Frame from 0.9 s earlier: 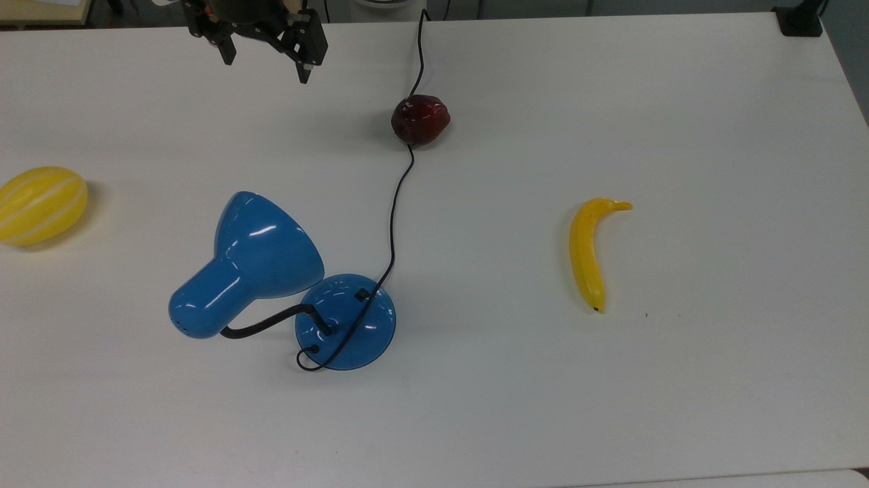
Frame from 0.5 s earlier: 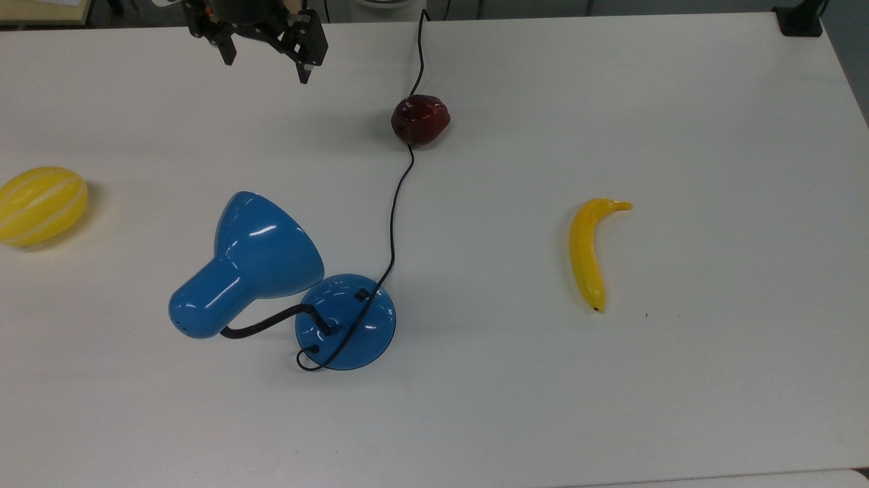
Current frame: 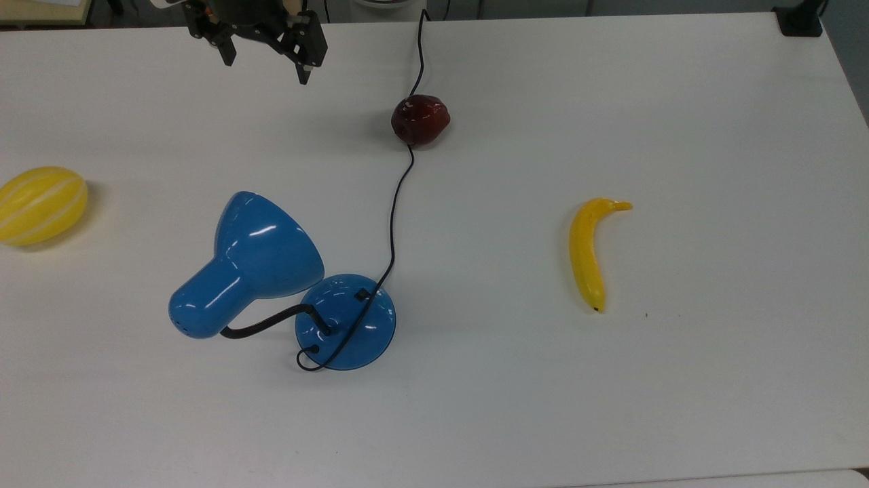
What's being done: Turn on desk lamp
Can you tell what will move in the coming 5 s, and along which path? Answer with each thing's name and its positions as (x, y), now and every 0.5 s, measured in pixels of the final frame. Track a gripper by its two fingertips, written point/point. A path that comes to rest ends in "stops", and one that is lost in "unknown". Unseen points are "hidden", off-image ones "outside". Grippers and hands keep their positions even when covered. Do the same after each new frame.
gripper: (238, 64)/(304, 80) (231, 62)/(297, 79) (242, 102)/(306, 126) (269, 165)/(299, 180) (304, 230)/(304, 230) (342, 270)/(343, 270) (352, 283)/(352, 283) (350, 296)/(351, 296) stops

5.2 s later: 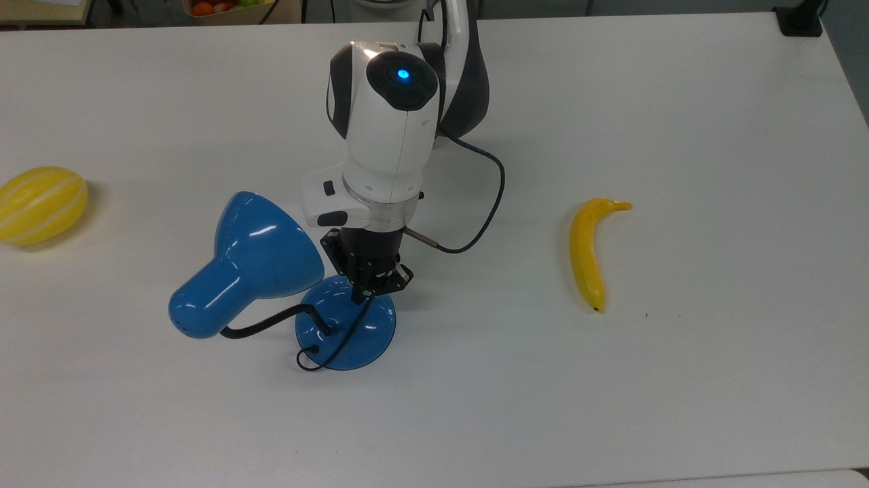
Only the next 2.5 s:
gripper: (360, 299)/(360, 300) (362, 299)/(363, 300) (362, 302)/(362, 302) (361, 302)/(362, 302) (344, 229)/(345, 229) (303, 105)/(320, 107)

